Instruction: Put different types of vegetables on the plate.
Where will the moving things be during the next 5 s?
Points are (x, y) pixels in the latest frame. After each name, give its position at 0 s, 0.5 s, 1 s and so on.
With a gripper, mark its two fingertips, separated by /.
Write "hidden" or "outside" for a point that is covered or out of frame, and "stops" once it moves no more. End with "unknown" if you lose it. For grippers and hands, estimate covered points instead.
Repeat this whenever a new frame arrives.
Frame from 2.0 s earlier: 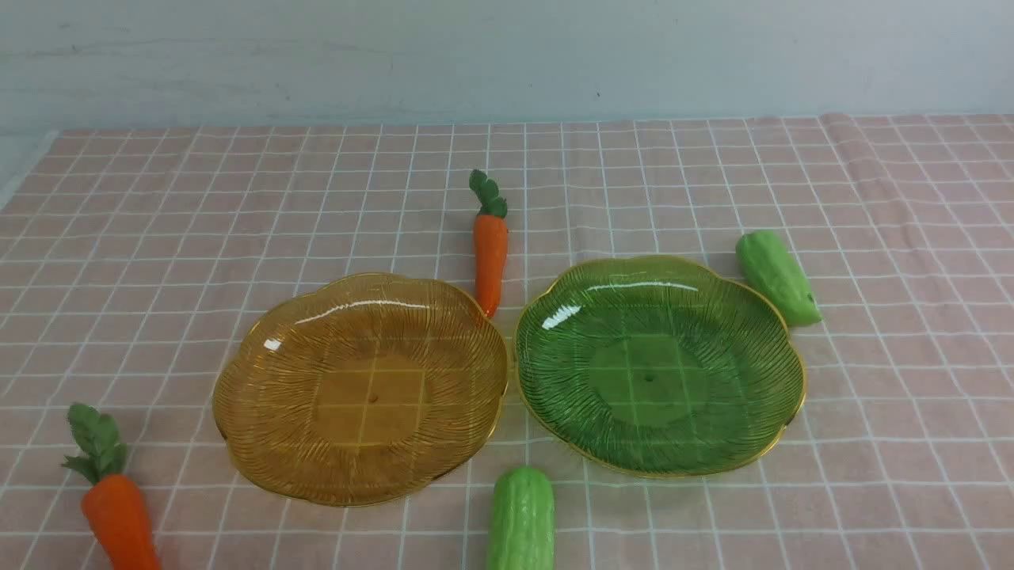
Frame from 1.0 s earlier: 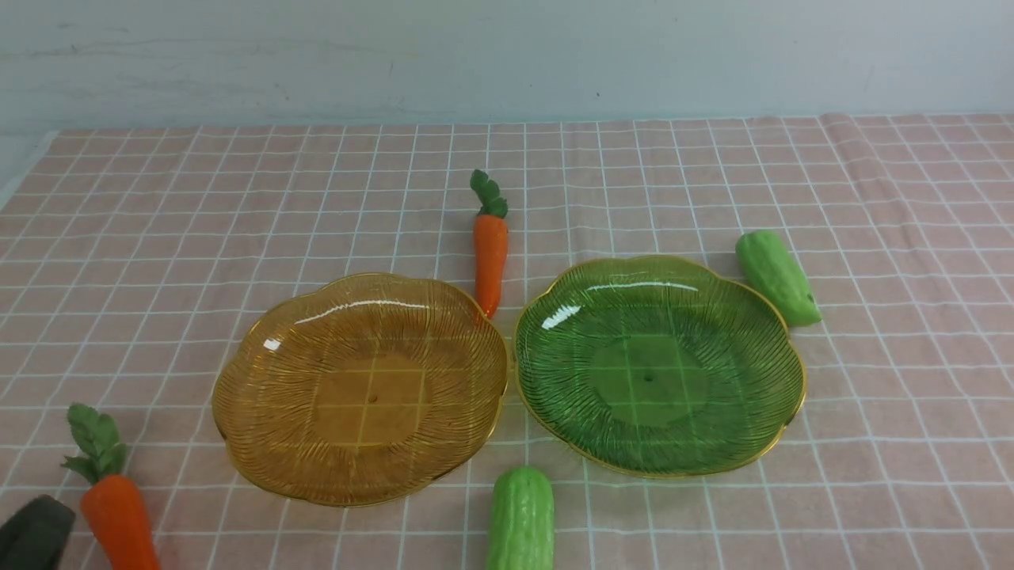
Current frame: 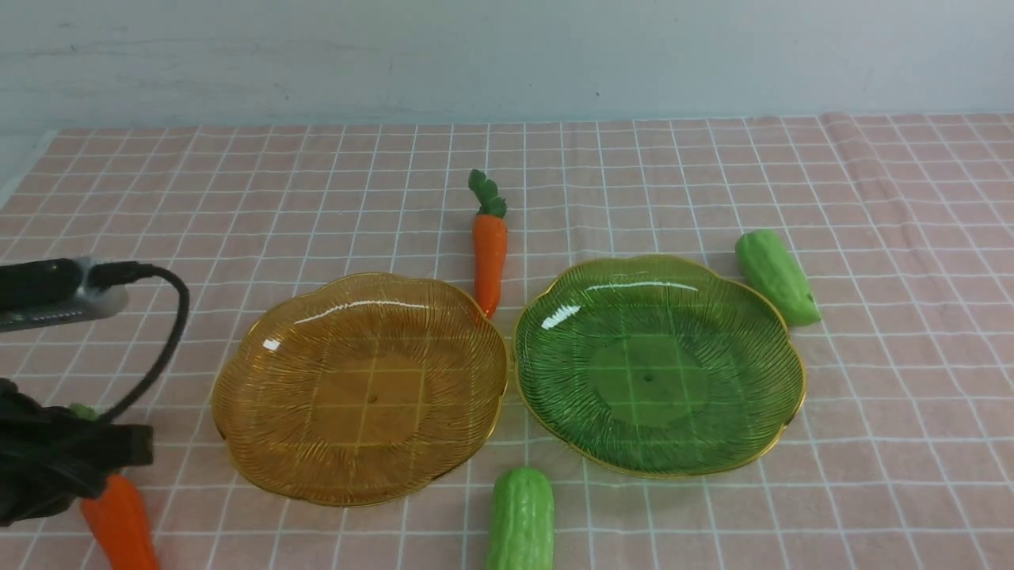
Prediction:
orange carrot with leaves: (112, 492) (112, 492) (112, 492) (101, 479) (162, 453) (272, 418) (382, 383) stops
orange carrot with leaves: (490, 245) (490, 245) (490, 245) (490, 245) (475, 247) (452, 250) (428, 253) (428, 253) (428, 253) (427, 251) (425, 240)
green gourd: (521, 521) (521, 521) (521, 521) (521, 521) (526, 524) (533, 529) (540, 534) (645, 425) (696, 347) (691, 367) (701, 366)
left gripper: (139, 456)/(55, 499) (139, 470)/(55, 518) (152, 519)/(60, 554) (134, 513)/(65, 527) (189, 470)/(132, 475) (292, 404)/(242, 407) (395, 337)/(352, 339) (411, 201)/(357, 207) (435, 197)/(373, 205) (445, 233)/(383, 242) (441, 237)/(399, 241)
right gripper: outside outside (892, 383)/(897, 405) (784, 387)/(822, 403) (687, 422)/(743, 431) (595, 479)/(661, 480) (504, 535)/(578, 529) (609, 393)/(679, 385) (674, 291)/(753, 284) (695, 270)/(782, 261) (786, 202)/(874, 203)

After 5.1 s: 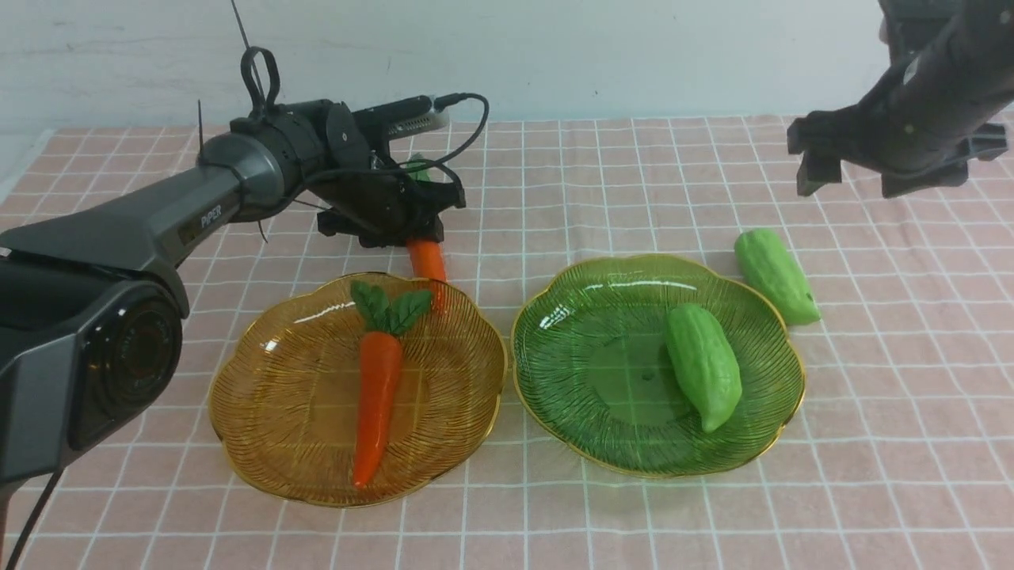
orange carrot with leaves: (425, 238) (380, 121) (315, 191) (274, 332) (288, 384) (304, 392) (318, 394) (332, 397) stops
green gourd: (776, 277) (776, 277) (776, 277) (818, 207) (694, 280) (656, 325) (651, 354) (646, 382) stops
left gripper: (440, 238)/(402, 241) (399, 115)/(358, 113) (338, 186)/(290, 177) (299, 326)/(248, 315) (316, 361)/(252, 351) outside outside outside outside outside outside
right gripper: (805, 188)/(892, 192) (778, 223)/(859, 225) (748, 261)/(819, 259) (779, 197)/(854, 191) (648, 271)/(726, 255) outside outside outside outside outside outside

